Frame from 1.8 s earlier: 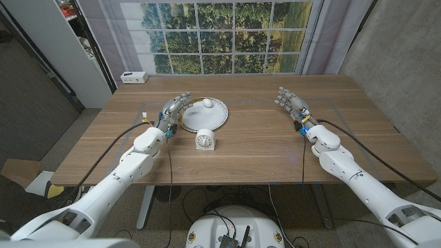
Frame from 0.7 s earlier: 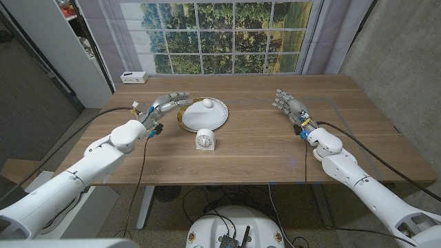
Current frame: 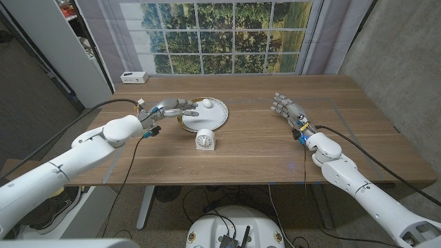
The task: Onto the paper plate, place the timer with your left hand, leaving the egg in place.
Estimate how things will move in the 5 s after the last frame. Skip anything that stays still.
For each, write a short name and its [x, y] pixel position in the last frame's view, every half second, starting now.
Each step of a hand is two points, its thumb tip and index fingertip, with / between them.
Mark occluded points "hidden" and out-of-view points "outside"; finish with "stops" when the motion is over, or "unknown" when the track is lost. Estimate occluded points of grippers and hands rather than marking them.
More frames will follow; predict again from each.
white dial timer: [205, 140] [205, 140] [205, 140] [205, 140] [205, 140] [205, 140] [207, 139] [208, 138] [209, 134] [208, 126] [207, 116]
left robot hand: [198, 114]/[198, 105] [197, 124]/[199, 112] [193, 131]/[199, 117] [197, 135]/[203, 120] [201, 138]/[206, 124] [203, 141]/[207, 129] [206, 140]/[209, 128] [207, 139]/[211, 128] [208, 136]/[212, 124] [207, 127]/[211, 116] [206, 117]/[209, 105]
right robot hand: [271, 107]/[276, 94] [272, 109]/[277, 95] [274, 111]/[279, 97] [275, 113]/[280, 99] [276, 114]/[281, 100] [276, 115]/[281, 101] stops

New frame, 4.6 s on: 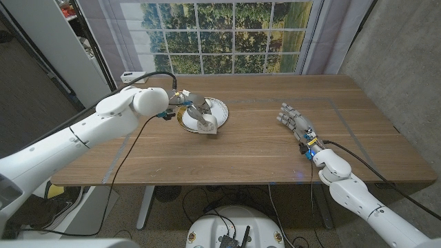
white dial timer: [207, 124] [206, 113] [205, 103] [204, 93] [201, 88] [199, 91] [198, 99] [199, 106] [199, 113] stops
left robot hand: [207, 125]/[210, 114] [205, 115]/[208, 103] [204, 104]/[207, 92] [203, 94]/[205, 82] [199, 89]/[201, 77] [198, 92]/[200, 80] [198, 100]/[200, 88] [198, 107]/[201, 95] [198, 112]/[201, 101] stops

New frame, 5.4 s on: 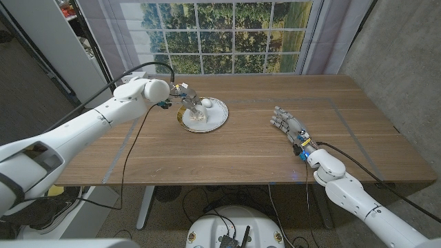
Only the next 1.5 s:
left robot hand: [196, 114]/[201, 103] [198, 110]/[201, 97] [199, 107]/[201, 92] [201, 104]/[201, 88]
right robot hand: [271, 121]/[276, 107] [270, 116]/[275, 101] [269, 110]/[274, 96] [268, 105]/[273, 92]

